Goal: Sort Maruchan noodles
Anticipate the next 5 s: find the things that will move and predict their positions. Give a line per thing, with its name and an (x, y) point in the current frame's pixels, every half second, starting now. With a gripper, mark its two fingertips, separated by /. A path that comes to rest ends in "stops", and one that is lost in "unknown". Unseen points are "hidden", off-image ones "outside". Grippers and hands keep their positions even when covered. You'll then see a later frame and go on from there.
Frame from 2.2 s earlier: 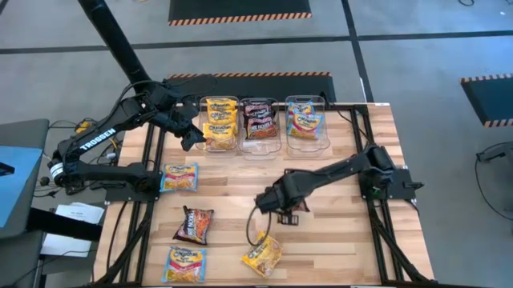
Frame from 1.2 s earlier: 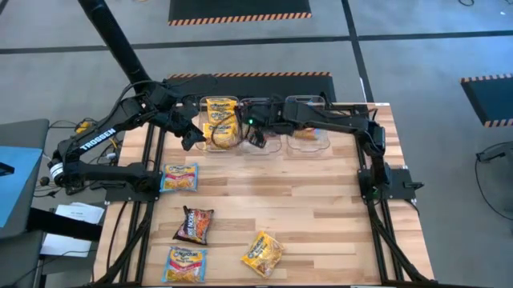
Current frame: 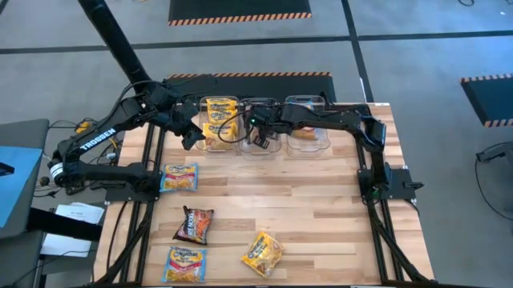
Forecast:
blue Maruchan noodle packet: (180, 178) (180, 178) (180, 178) (180, 178) (180, 178) (180, 178) (180, 178) (180, 178) (182, 176) (186, 176) (194, 180)
robot's left gripper: (203, 132)/(206, 137) (203, 132)/(206, 137) (203, 133)/(206, 137) (200, 152)/(202, 155) (185, 160)/(186, 164) (171, 159)/(174, 165) (171, 170)/(176, 175) (176, 175)/(182, 179) (178, 178)/(184, 182) (182, 180)/(184, 181) (193, 184)/(193, 184)
robot's right gripper: (265, 125)/(266, 123) (262, 129)/(266, 123) (254, 144)/(258, 138) (239, 148)/(242, 141) (236, 164)/(237, 156) (235, 176)/(235, 168) (236, 179)/(237, 171) (236, 170)/(237, 162) (236, 169)/(237, 160) (236, 169)/(237, 161) (236, 163)/(238, 156)

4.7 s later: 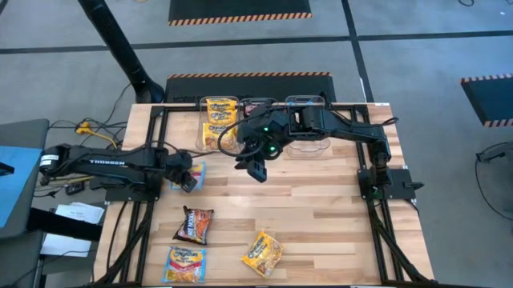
blue Maruchan noodle packet: (188, 176) (199, 182) (203, 176) (208, 169) (212, 164) (212, 164) (213, 163) (220, 162) (223, 164) (224, 166) (235, 165)
robot's left gripper: (185, 182)/(185, 182) (199, 182)/(199, 182) (206, 175)/(206, 175) (208, 167)/(208, 167) (208, 165)/(208, 165) (208, 165)/(208, 165) (209, 165)/(209, 165) (218, 164)/(218, 164) (221, 163)/(221, 163) (221, 164)/(221, 165) (220, 167)/(221, 172)
robot's right gripper: (236, 169)/(237, 161) (236, 158)/(239, 151) (237, 139)/(241, 134) (241, 125)/(246, 123) (236, 139)/(242, 140) (230, 155)/(237, 156) (226, 154)/(233, 155) (224, 153)/(232, 154) (230, 164)/(233, 163) stops

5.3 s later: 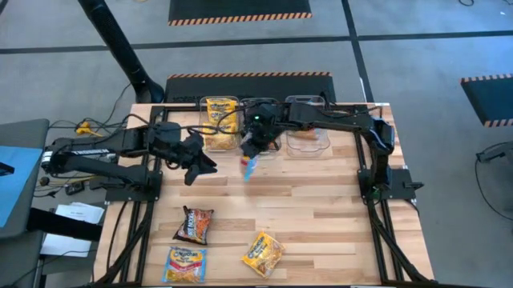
blue Maruchan noodle packet: (250, 161) (273, 142) (304, 126) (305, 129) (305, 133) (305, 135) stops
robot's left gripper: (217, 166)/(217, 171) (210, 153)/(211, 157) (210, 148)/(211, 152) (209, 147)/(211, 152) (208, 148)/(209, 152) (207, 145)/(209, 149) (207, 145)/(209, 149) (200, 147)/(201, 151) (195, 151)/(196, 155) (194, 155)/(195, 159) (193, 168)/(193, 171)
robot's right gripper: (242, 156)/(242, 156) (269, 137)/(269, 137) (299, 119)/(299, 119) (306, 124)/(306, 124) (303, 126)/(303, 125) (310, 126)/(310, 122) (308, 130)/(310, 123) (284, 155)/(287, 150) (287, 198)/(288, 190) (283, 207)/(282, 197) (272, 216)/(269, 204)

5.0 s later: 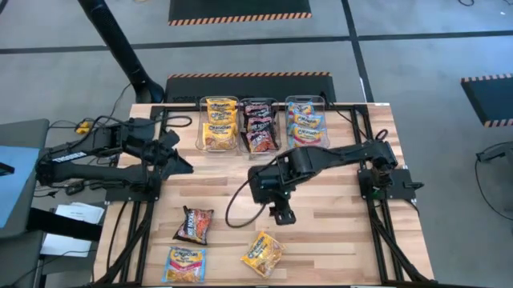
yellow Maruchan noodle packet: (263, 254) (263, 254) (263, 254) (263, 254) (263, 254) (263, 254) (258, 254) (258, 245) (256, 227) (248, 212) (245, 195)
robot's left gripper: (193, 168)/(193, 171) (192, 174)/(193, 177) (192, 172)/(194, 175) (194, 170)/(196, 173) (199, 173)/(202, 176) (201, 174)/(203, 177) (201, 174)/(203, 177) (201, 175)/(203, 178) (200, 175)/(203, 178) (206, 174)/(210, 176) (220, 176)/(223, 179)
robot's right gripper: (272, 216)/(269, 204) (269, 240)/(262, 228) (274, 253)/(265, 241) (273, 255)/(265, 244) (277, 256)/(268, 246) (275, 253)/(267, 243) (270, 248)/(268, 242) (269, 242)/(269, 242) (260, 221)/(260, 221) (255, 208)/(255, 208) (253, 190)/(253, 190)

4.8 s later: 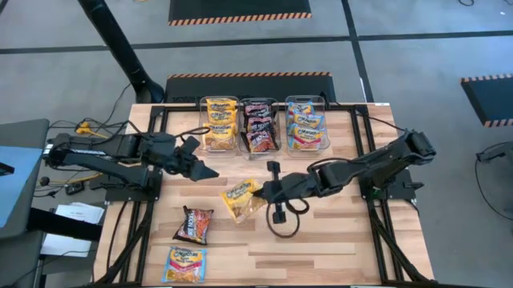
yellow Maruchan noodle packet: (243, 200) (249, 187) (251, 186) (252, 185) (252, 184) (248, 178) (240, 166) (232, 154) (226, 150) (221, 145) (217, 141)
robot's left gripper: (216, 173)/(219, 175) (230, 180)/(232, 182) (233, 183)/(234, 186) (236, 183)/(235, 186) (236, 183)/(235, 186) (236, 184)/(236, 184) (232, 178)/(232, 178) (220, 160)/(220, 160) (211, 134)/(211, 134) (203, 133)/(203, 133) (208, 140)/(208, 141)
robot's right gripper: (252, 196)/(252, 196) (255, 182)/(255, 182) (257, 182)/(257, 182) (257, 179)/(257, 179) (255, 177)/(255, 176) (255, 179)/(255, 174) (257, 177)/(259, 163) (258, 169)/(260, 154) (256, 158)/(260, 144) (256, 155)/(260, 141) (256, 152)/(260, 139)

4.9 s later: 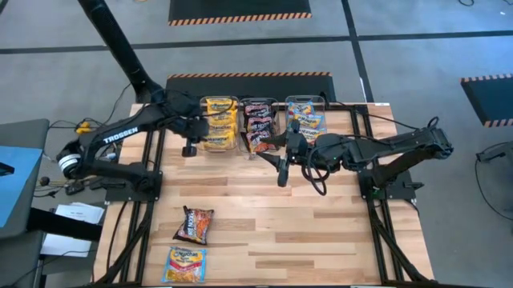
robot's left gripper: (207, 139)/(207, 140) (208, 141)/(208, 142) (208, 139)/(209, 143) (203, 138)/(205, 144) (208, 133)/(210, 138) (199, 157)/(198, 162) (177, 176)/(177, 181) (162, 190)/(165, 195) (166, 193)/(172, 198) (179, 208)/(186, 212) (188, 216)/(195, 219)
robot's right gripper: (256, 153)/(260, 139) (256, 147)/(260, 134) (256, 146)/(261, 133) (256, 143)/(261, 131) (256, 147)/(261, 134) (256, 162)/(260, 149) (252, 172)/(255, 159) (252, 171)/(255, 158) (252, 176)/(254, 163) (253, 179)/(255, 166) (257, 189)/(257, 175)

